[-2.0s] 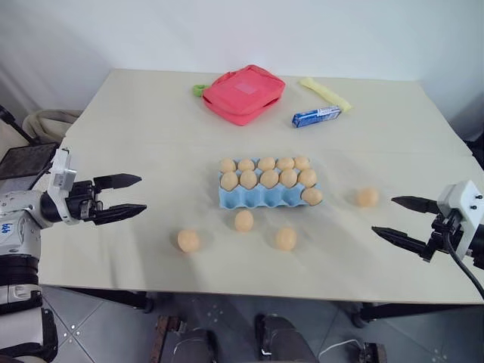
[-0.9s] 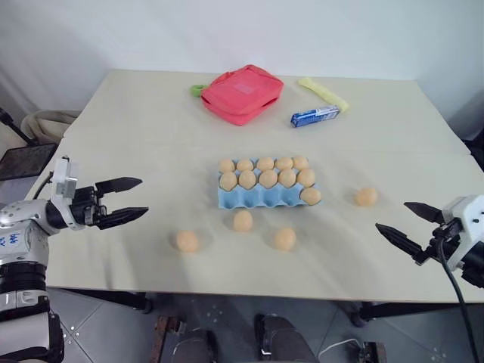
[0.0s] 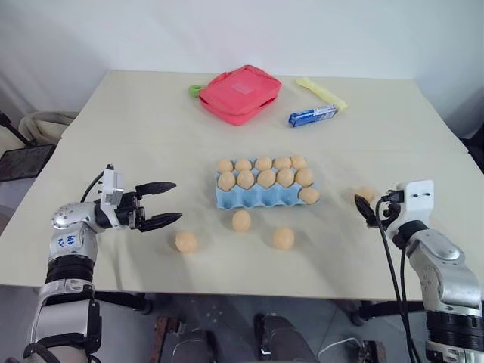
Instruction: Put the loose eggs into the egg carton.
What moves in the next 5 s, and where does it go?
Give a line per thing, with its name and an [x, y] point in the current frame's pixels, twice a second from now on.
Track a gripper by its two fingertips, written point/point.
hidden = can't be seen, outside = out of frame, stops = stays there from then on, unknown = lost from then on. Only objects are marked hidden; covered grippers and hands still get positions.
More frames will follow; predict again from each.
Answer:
brown egg: [365, 196] [363, 197] [366, 196] [324, 189] [290, 185] [290, 188] [288, 194] stops
left gripper: [177, 185]/[183, 214] [183, 181]/[189, 212] [183, 181]/[189, 212] [189, 182]/[195, 212] [194, 182]/[201, 213] [190, 191]/[197, 224] [179, 193]/[189, 225] [173, 194]/[184, 226] [169, 200]/[180, 232] [166, 199]/[177, 231] [166, 196]/[177, 228]
right gripper: [386, 189]/[355, 194] [377, 188]/[344, 193] [374, 186]/[349, 191] [330, 178]/[304, 186] [295, 172]/[269, 181] [297, 178]/[274, 188] [299, 175]/[268, 194] [308, 163]/[281, 185] [327, 222]/[312, 256] [346, 241]/[333, 278] [315, 225]/[300, 255]

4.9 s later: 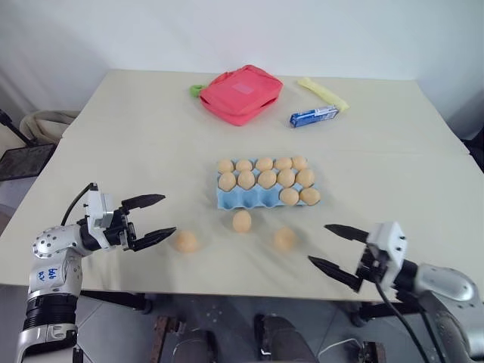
brown egg: [284, 239] [284, 240] [284, 236] [278, 220] [273, 205] [269, 195] stops
left gripper: [166, 196]/[177, 228] [168, 196]/[178, 228] [167, 194]/[178, 226] [167, 195]/[179, 227] [167, 196]/[180, 227] [165, 195]/[179, 226] [157, 195]/[172, 225] [149, 198]/[166, 225] [159, 214]/[174, 243] [180, 227]/[191, 257] [194, 224]/[202, 244]
right gripper: [324, 226]/[308, 256] [283, 222]/[268, 250] [285, 225]/[273, 242] [280, 206]/[266, 227] [275, 187]/[258, 211] [285, 176]/[267, 204] [321, 196]/[306, 228] [350, 216]/[338, 253] [345, 218]/[331, 251] [339, 217]/[324, 248] [340, 216]/[323, 246]

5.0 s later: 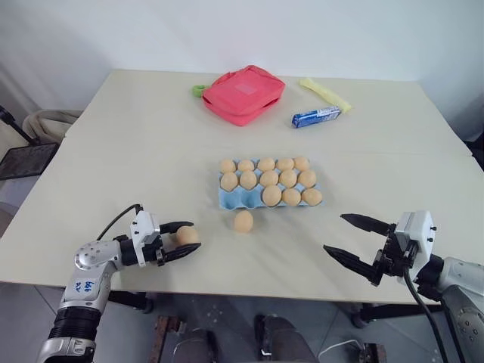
brown egg: [188, 236] [203, 204] [239, 188] [253, 190] [253, 196] stops
left gripper: [194, 224]/[202, 244] [209, 192]/[218, 211] [245, 176]/[253, 196] [256, 176]/[265, 196] [246, 174]/[259, 202] [195, 201]/[208, 228] [188, 220]/[202, 247] [227, 210]/[243, 237] [247, 209]/[263, 233] [255, 211]/[267, 227] [244, 180]/[256, 196]

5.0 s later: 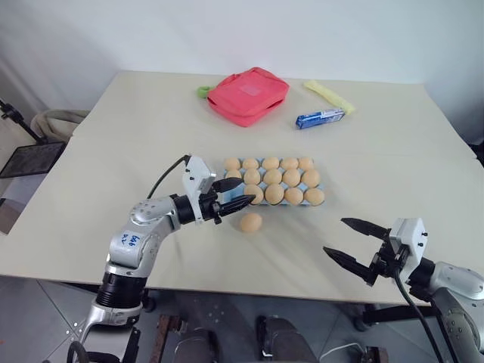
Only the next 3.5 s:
brown egg: [251, 222] [252, 222] [253, 223] [246, 197] [234, 187] [232, 190] stops
left gripper: [244, 180]/[256, 196] [254, 207]/[264, 224] [259, 213]/[268, 228] [246, 186]/[260, 201] [233, 177]/[248, 190] [228, 174]/[244, 195] [198, 181]/[209, 207] [169, 188]/[175, 218]
right gripper: [340, 219]/[323, 247] [337, 219]/[320, 247] [339, 219]/[320, 247] [339, 219]/[320, 247] [339, 219]/[320, 247] [342, 222]/[323, 249] [346, 221]/[328, 248] [350, 219]/[333, 246]

